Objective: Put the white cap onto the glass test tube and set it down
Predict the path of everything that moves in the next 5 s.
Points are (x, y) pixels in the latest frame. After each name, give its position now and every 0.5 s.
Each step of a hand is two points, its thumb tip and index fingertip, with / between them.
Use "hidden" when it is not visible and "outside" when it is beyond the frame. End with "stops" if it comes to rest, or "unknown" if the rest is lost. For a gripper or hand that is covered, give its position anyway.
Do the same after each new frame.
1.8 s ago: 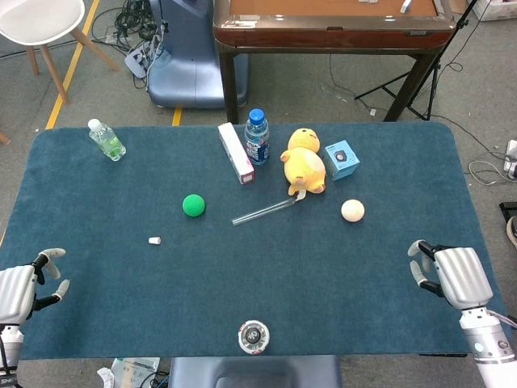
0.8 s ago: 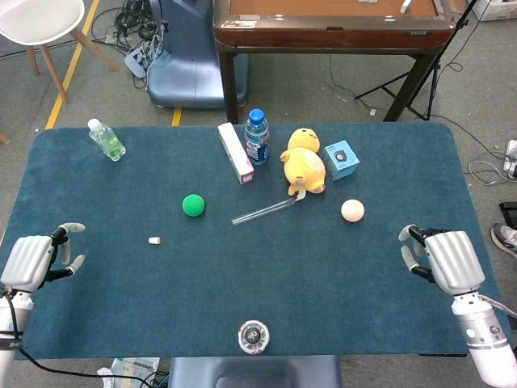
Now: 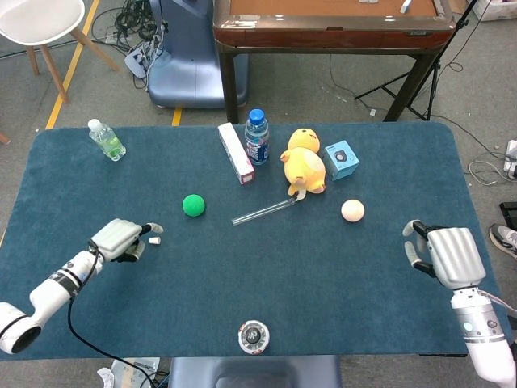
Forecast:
white cap: (154, 241) (154, 241) (154, 241) (152, 241) (143, 238) stops
left robot hand: (144, 243)/(162, 230) (153, 250)/(170, 240) (149, 251)/(165, 241) (143, 251)/(158, 242) (132, 251)/(146, 241) (132, 245)/(147, 234) (140, 243)/(148, 231) (143, 243)/(148, 232) stops
right robot hand: (407, 242)/(405, 234) (414, 246)/(412, 238) (417, 246)/(415, 238) (419, 247)/(416, 238) (418, 247)/(415, 239) (422, 249)/(419, 240) (423, 250)/(421, 241) stops

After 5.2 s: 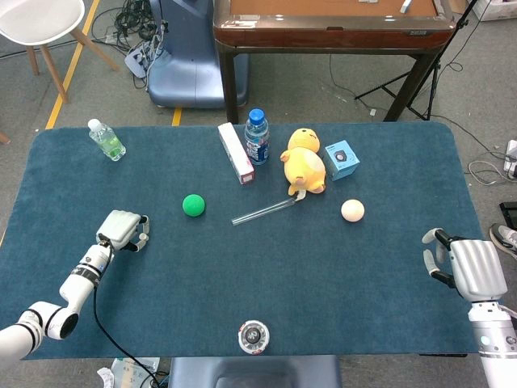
white cap: (143, 237) (148, 236) (149, 242) (148, 246) (143, 248) (140, 249) (138, 250) (139, 251) (138, 251) (135, 242) (137, 230)
glass test tube: (264, 212) (264, 212) (264, 212) (264, 212) (264, 212) (264, 212) (264, 212) (265, 214) (267, 214) (258, 217) (246, 222)
left robot hand: (145, 241)/(147, 232) (149, 239)/(150, 230) (150, 247)/(152, 237) (148, 250)/(150, 241) (144, 252)/(146, 243) (140, 253)/(142, 243) (139, 254)/(141, 245) (140, 255)/(141, 246) (138, 255)/(140, 247) (135, 246)/(136, 237) (135, 234)/(137, 223)
right robot hand: (426, 250)/(424, 242) (391, 247)/(387, 238) (335, 236)/(327, 220) (292, 222)/(283, 208) (278, 219)/(268, 205) (269, 218)/(261, 206) (265, 218)/(257, 207) (265, 219)/(259, 210) (266, 220)/(261, 211) (257, 222)/(256, 216) (245, 227)/(245, 218)

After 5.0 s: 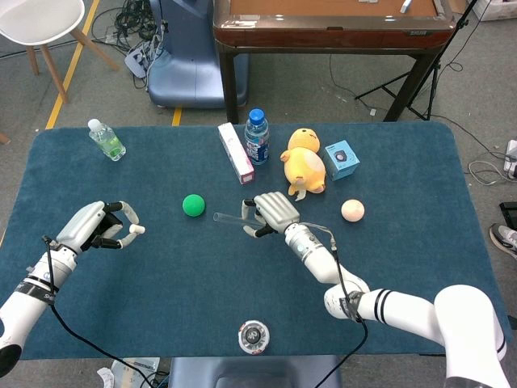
white cap: (137, 230) (153, 229) (169, 235) (176, 241) (178, 243) (180, 245) (179, 244) (180, 251) (210, 241) (217, 243) (217, 238)
glass test tube: (246, 222) (221, 244) (212, 251) (211, 251) (212, 252) (212, 252) (212, 251) (217, 247) (245, 238) (250, 240) (251, 232)
left robot hand: (135, 234)/(137, 223) (151, 234)/(153, 222) (166, 239)/(168, 229) (173, 245)/(176, 235) (176, 248)/(179, 238) (179, 251)/(182, 239) (181, 250)/(183, 240) (173, 246)/(183, 216) (158, 245)/(167, 217) (155, 247)/(163, 219) (154, 245)/(162, 217)
right robot hand: (245, 227)/(245, 218) (221, 249)/(219, 240) (213, 255)/(211, 247) (211, 256)/(209, 247) (210, 256)/(208, 248) (208, 257)/(207, 248) (208, 255)/(206, 247) (219, 251)/(218, 242) (246, 241)/(246, 233) (250, 243)/(250, 235) (257, 244)/(247, 218)

